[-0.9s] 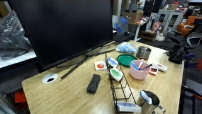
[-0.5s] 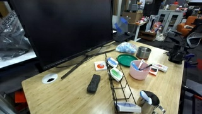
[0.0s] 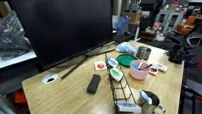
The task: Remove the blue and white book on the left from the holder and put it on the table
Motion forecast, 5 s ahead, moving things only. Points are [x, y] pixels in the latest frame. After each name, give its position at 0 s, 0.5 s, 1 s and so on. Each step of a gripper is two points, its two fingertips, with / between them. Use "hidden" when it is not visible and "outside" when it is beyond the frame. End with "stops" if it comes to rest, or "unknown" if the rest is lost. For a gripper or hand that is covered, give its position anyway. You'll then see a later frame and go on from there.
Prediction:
robot gripper: [144, 30]/[148, 27] [146, 33]/[148, 30] [150, 57]/[150, 52] [155, 83]/[151, 74] [160, 108]/[153, 97] [152, 112]/[146, 107] [146, 113]/[141, 113] [141, 113]/[138, 111] [137, 113]/[134, 109] [133, 113]/[131, 106] [129, 112]/[128, 106]

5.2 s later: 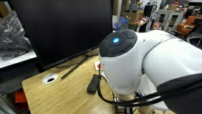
blue and white book: [128, 104] [126, 99] [125, 94] [125, 86] [125, 80] [131, 71] [142, 73] [149, 82] [149, 86] [149, 89] [148, 92]
steel pitcher with utensils: [150, 104] [150, 104] [150, 104] [150, 104] [150, 104] [150, 104] [150, 104] [150, 104] [149, 104] [149, 106] [148, 108]
robot gripper: [128, 111]/[128, 106] [127, 106]/[127, 101] [126, 99]/[125, 95] [125, 90]/[125, 87] [124, 84]/[125, 80] [130, 75]/[131, 72] [141, 76]/[142, 73] [147, 85]/[148, 82] [146, 89]/[149, 85] [145, 92]/[150, 86] [143, 95]/[150, 87]

